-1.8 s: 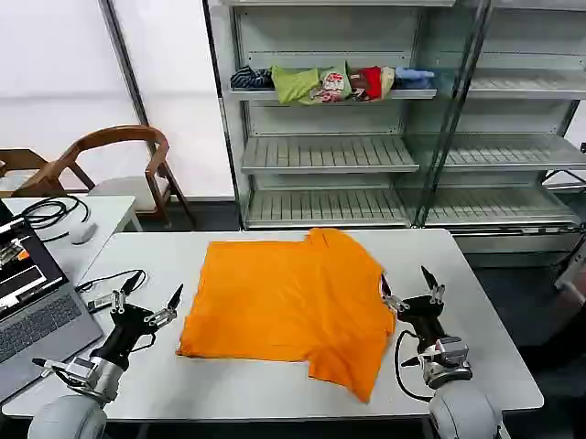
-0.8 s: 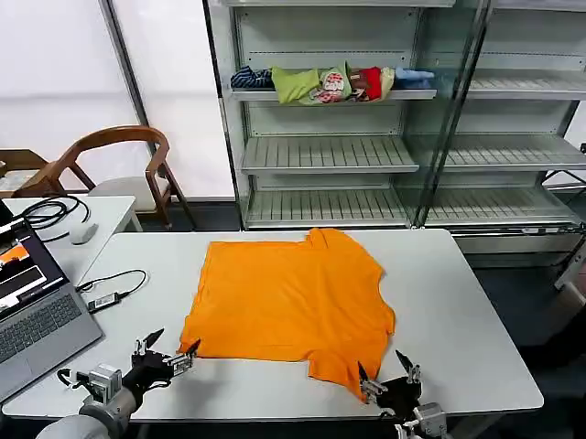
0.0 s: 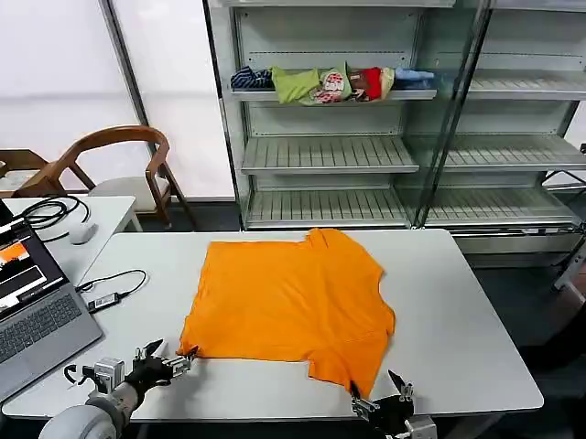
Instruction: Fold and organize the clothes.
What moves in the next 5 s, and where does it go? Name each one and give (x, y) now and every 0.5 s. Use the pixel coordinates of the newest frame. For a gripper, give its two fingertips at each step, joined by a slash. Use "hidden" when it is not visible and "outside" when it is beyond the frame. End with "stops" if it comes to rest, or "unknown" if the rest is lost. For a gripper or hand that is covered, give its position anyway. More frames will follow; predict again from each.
orange T-shirt: (292, 305) (292, 305) (292, 304) (293, 303) (293, 295) (292, 288) (291, 280) stops
robot's left gripper: (167, 343)/(197, 348) (185, 349)/(186, 349) (188, 350)/(189, 350) (189, 333)/(190, 333) (194, 307)/(194, 307) (199, 293)/(200, 293) (201, 289)/(201, 289) (187, 285)/(212, 288) (179, 283)/(204, 286) (179, 287)/(205, 292) (188, 302)/(214, 307)
robot's right gripper: (350, 382)/(382, 372) (363, 380)/(363, 380) (363, 379)/(363, 379) (371, 348)/(371, 348) (371, 308)/(371, 308) (363, 289)/(363, 289) (361, 282)/(361, 282) (347, 280)/(375, 274) (353, 276)/(380, 271) (363, 289)/(392, 284) (366, 309)/(395, 304)

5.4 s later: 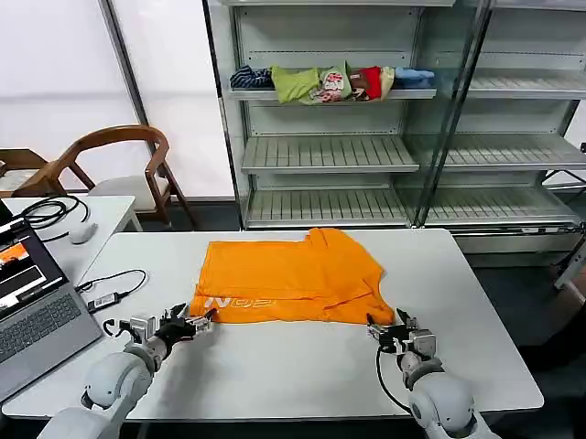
orange T-shirt: (290, 279) (290, 279) (290, 282) (291, 294) (290, 315) (289, 328) stops
robot's left gripper: (202, 308)/(203, 309) (206, 313)/(207, 313) (206, 315)/(207, 315) (203, 333)/(204, 333) (195, 356)/(195, 356) (192, 367)/(193, 368) (175, 363)/(204, 374) (159, 350)/(190, 361) (158, 323)/(188, 332) (173, 295)/(200, 302) (184, 279)/(210, 285)
robot's right gripper: (379, 309)/(379, 309) (378, 312)/(378, 312) (380, 313)/(380, 313) (382, 328)/(382, 328) (389, 354)/(389, 354) (394, 371)/(394, 371) (383, 381)/(416, 371) (395, 357)/(430, 348) (388, 316)/(421, 310) (364, 272)/(394, 267) (343, 251)/(370, 247)

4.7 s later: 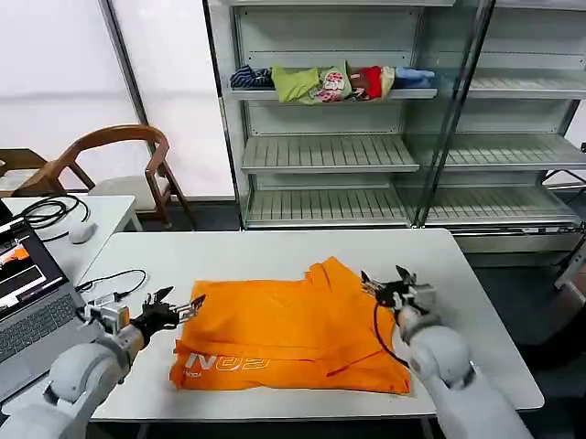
orange T-shirt: (290, 333) (290, 333) (290, 333) (290, 333) (290, 333) (290, 333) (290, 333) (290, 334) (290, 338) (289, 342) (290, 346)
robot's left gripper: (177, 286)/(204, 293) (187, 275)/(212, 281) (187, 278)/(211, 284) (186, 281)/(210, 286) (199, 285)/(200, 286) (202, 287)/(203, 287) (200, 284)/(200, 284) (196, 290)/(197, 290) (194, 300)/(195, 300) (192, 310)/(192, 310) (190, 316)/(191, 317)
robot's right gripper: (354, 261)/(383, 256) (334, 251)/(360, 247) (323, 258)/(347, 254) (319, 260)/(343, 255) (330, 260)/(330, 260) (329, 260)/(329, 260) (333, 257)/(333, 257) (338, 259)/(338, 259) (346, 273)/(346, 273) (352, 292)/(352, 292) (356, 301)/(356, 301)

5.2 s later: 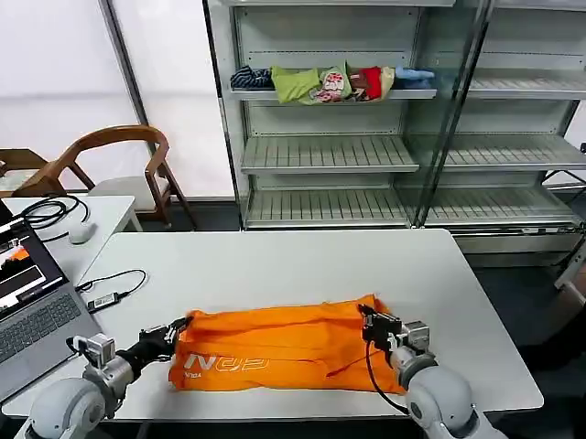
orange T-shirt: (290, 348) (290, 349) (290, 350) (290, 350) (290, 350) (290, 350) (290, 350) (290, 350) (290, 350) (281, 350) (262, 347)
robot's left gripper: (190, 319)/(191, 319) (189, 325)/(190, 325) (190, 330)/(190, 330) (175, 327)/(201, 337) (171, 312)/(199, 321) (169, 325)/(201, 327) (168, 332)/(200, 332) (176, 340)/(208, 340) (197, 346)/(198, 346) (192, 343)/(193, 343) (151, 322)/(151, 322)
robot's right gripper: (359, 303)/(359, 303) (362, 310)/(362, 310) (361, 323)/(361, 323) (349, 337)/(378, 328) (362, 333)/(393, 323) (388, 321)/(421, 313) (393, 320)/(425, 312) (394, 322)/(426, 314) (394, 323)/(426, 315) (394, 324)/(427, 316) (391, 321)/(424, 312)

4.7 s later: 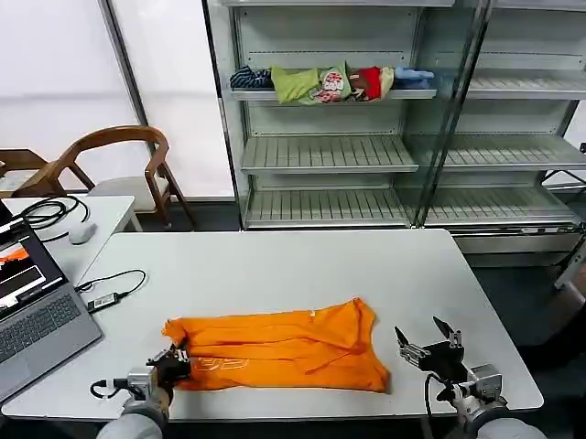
orange T-shirt: (275, 349) (254, 346) (243, 342) (263, 343) (267, 345) (269, 346) stops
robot's left gripper: (183, 337)/(184, 337) (135, 311)/(135, 311) (182, 302)/(183, 302) (251, 310)/(252, 310) (273, 317)/(283, 319) (284, 311)/(316, 320) (257, 293)/(290, 301) (210, 311)/(242, 315) (207, 326)/(238, 328) (222, 335)/(224, 335) (229, 339)/(230, 339)
robot's right gripper: (393, 322)/(426, 314) (391, 320)/(423, 311) (396, 322)/(429, 313) (406, 317)/(440, 309) (411, 314)/(447, 305) (410, 311)/(445, 303) (403, 304)/(438, 295) (403, 296)/(438, 288) stops

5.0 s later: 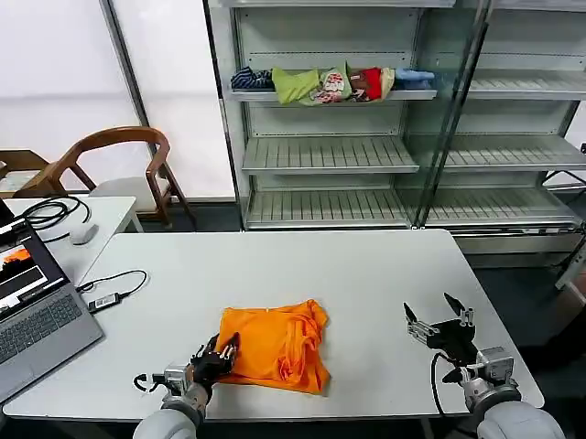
orange T-shirt: (272, 347) (275, 347) (229, 334) (159, 322) (175, 323) (231, 325) (264, 323) (252, 316) (231, 310) (210, 318) (223, 323)
robot's left gripper: (229, 339)/(230, 339) (235, 337)/(236, 337) (192, 317)/(193, 317) (128, 293)/(129, 292) (160, 294)/(161, 294) (259, 310)/(260, 310) (294, 303)/(295, 303) (285, 292)/(286, 293) (204, 270)/(205, 270) (184, 278)/(185, 278) (257, 308)/(258, 308)
robot's right gripper: (403, 299)/(438, 291) (402, 301)/(437, 292) (398, 298)/(432, 289) (398, 295)/(432, 286) (403, 296)/(437, 286) (407, 298)/(442, 288) (408, 295)/(443, 285) (404, 290)/(440, 281) (393, 288)/(428, 278) (393, 290)/(428, 280) (401, 294)/(437, 284)

